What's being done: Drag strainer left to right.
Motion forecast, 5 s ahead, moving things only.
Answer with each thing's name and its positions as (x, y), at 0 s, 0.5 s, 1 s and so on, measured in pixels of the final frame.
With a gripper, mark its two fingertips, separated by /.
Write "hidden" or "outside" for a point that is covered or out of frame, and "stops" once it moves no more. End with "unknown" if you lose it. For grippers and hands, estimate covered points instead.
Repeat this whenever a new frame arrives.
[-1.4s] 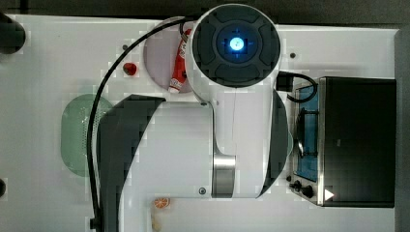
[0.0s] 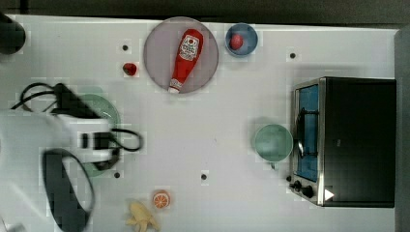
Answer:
green oval strainer: (91, 135) (91, 135) (91, 135) (92, 136) (93, 137) (104, 136) (120, 135) (138, 135) (168, 133) (192, 135) (206, 137)
gripper: (109, 151)/(80, 124) (79, 165)/(67, 136) (96, 155)/(93, 128) (108, 160)/(107, 134) (119, 151)/(118, 126) (129, 150)/(129, 124) (142, 151)/(144, 125) (157, 149)/(158, 123) (186, 147)/(189, 121) (208, 150)/(210, 125) (227, 151)/(228, 126)

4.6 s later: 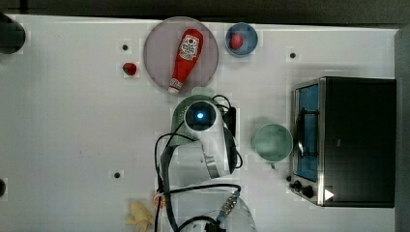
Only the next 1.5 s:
green oval strainer: (199, 136) (208, 137) (214, 139) (218, 140)
gripper: (215, 150)/(217, 125) (230, 152)/(231, 126) (232, 154)/(231, 129) (223, 150)/(213, 120)

